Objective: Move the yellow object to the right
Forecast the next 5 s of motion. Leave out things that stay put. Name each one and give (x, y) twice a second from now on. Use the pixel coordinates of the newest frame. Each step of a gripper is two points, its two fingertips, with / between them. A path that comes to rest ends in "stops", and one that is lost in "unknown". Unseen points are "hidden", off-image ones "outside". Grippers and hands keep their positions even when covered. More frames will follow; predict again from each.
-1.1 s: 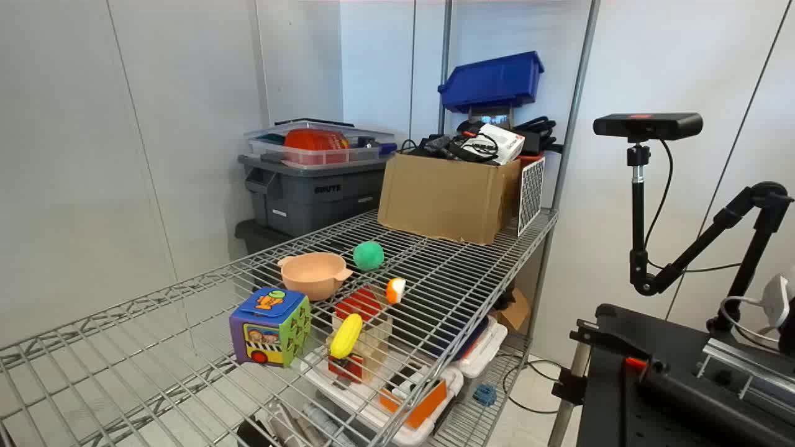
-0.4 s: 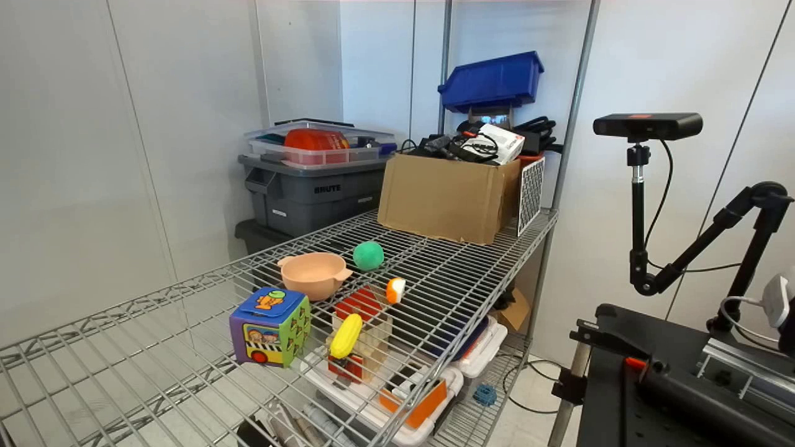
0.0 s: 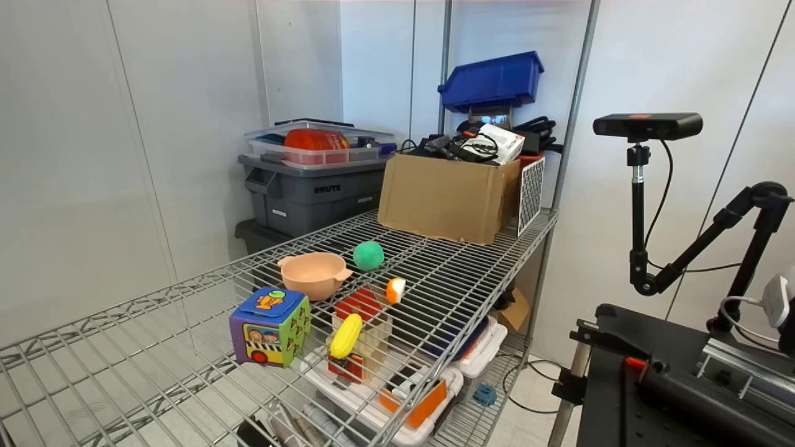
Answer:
yellow toy corn: (345, 335) (345, 335) (345, 335) (345, 335) (345, 335) (345, 336) (339, 340) (338, 340) (338, 340) (331, 330) (334, 287)
gripper: outside outside (509, 72)/(424, 18) (416, 211)/(349, 198) (403, 286)/(348, 281) (406, 317)/(352, 320) (375, 318)/(321, 320) (366, 321)/(315, 323) (363, 335)/(318, 338) (345, 329)/(327, 329) (345, 285)/(328, 284)

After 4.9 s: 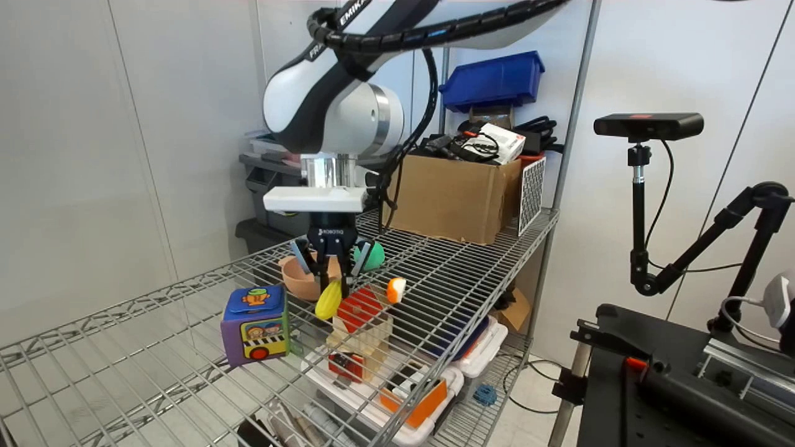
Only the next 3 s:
yellow toy corn: (330, 298) (357, 222) (409, 206) (407, 249) (401, 264) (407, 267) (407, 267)
gripper: (345, 296)/(327, 295) (370, 222)/(355, 220) (420, 208)/(407, 206) (420, 251)/(409, 249) (414, 266)/(402, 264) (419, 267)/(397, 263) (409, 251)/(378, 244)

